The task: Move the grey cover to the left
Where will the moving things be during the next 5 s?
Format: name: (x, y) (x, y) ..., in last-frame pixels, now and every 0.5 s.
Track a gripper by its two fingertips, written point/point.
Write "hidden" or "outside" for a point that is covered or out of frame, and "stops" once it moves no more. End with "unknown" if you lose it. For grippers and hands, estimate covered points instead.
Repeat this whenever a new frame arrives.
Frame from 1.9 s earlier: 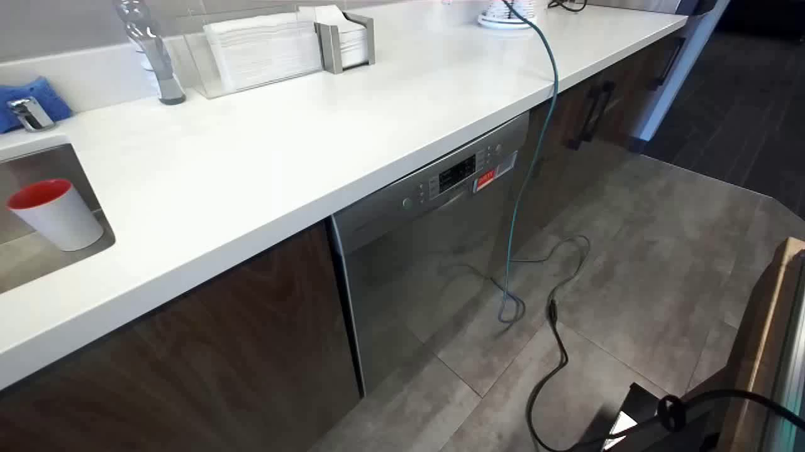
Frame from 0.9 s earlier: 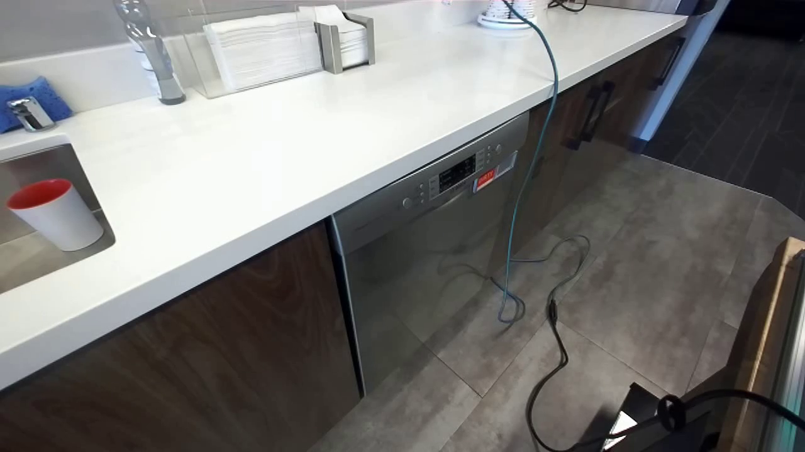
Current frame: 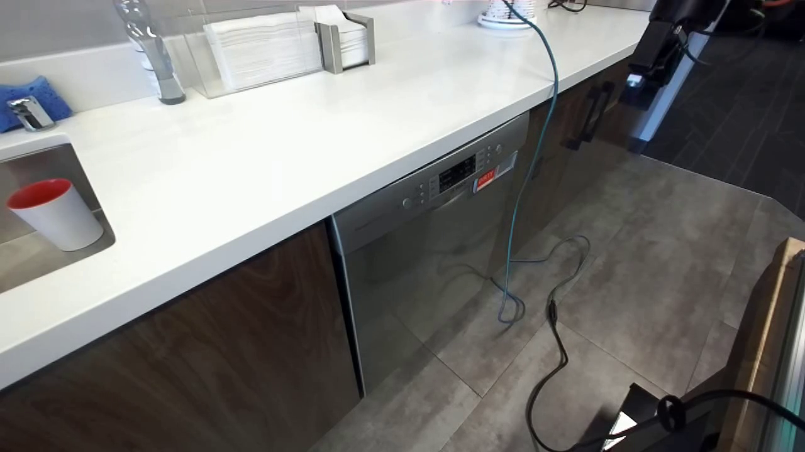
gripper: (641, 109)/(627, 105) (635, 113)/(620, 106) (633, 114)/(619, 108) (598, 142)/(585, 141) (567, 153)/(553, 156) (556, 160)/(543, 163) (555, 165)/(542, 169) (541, 166)/(528, 172) (533, 169)/(519, 176) (521, 175)/(508, 182) (512, 175)/(501, 182)

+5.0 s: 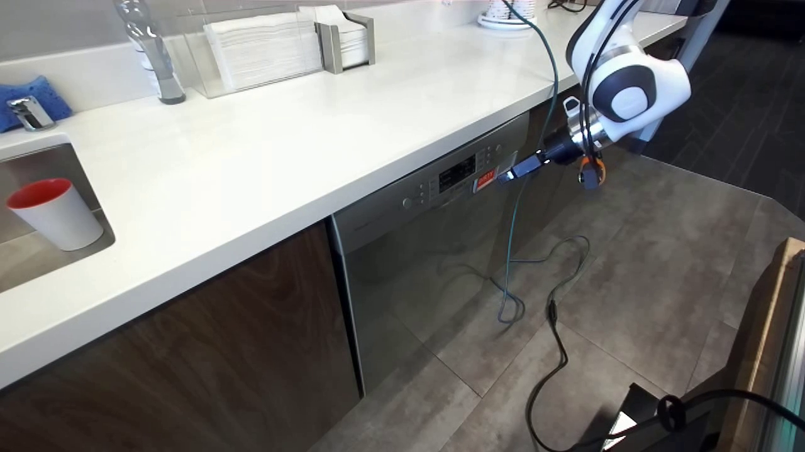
gripper: (512, 175)/(501, 182) (501, 176)/(489, 183) (508, 170)/(496, 178) (508, 168)/(497, 176) (506, 169)/(496, 176) (498, 176)/(494, 179) (494, 181)/(493, 181) stops

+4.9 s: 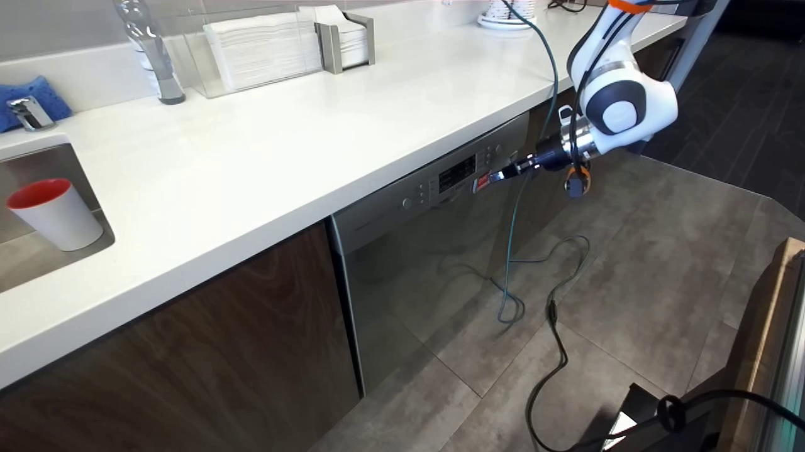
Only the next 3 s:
grey slider cover: (501, 168) (495, 173) (488, 178) stops
gripper: (491, 181)/(491, 181) (485, 185)/(485, 185) (481, 188)/(481, 188) (481, 188)/(479, 189) (500, 187)/(493, 190) (524, 177)/(515, 183) (544, 160)/(534, 170)

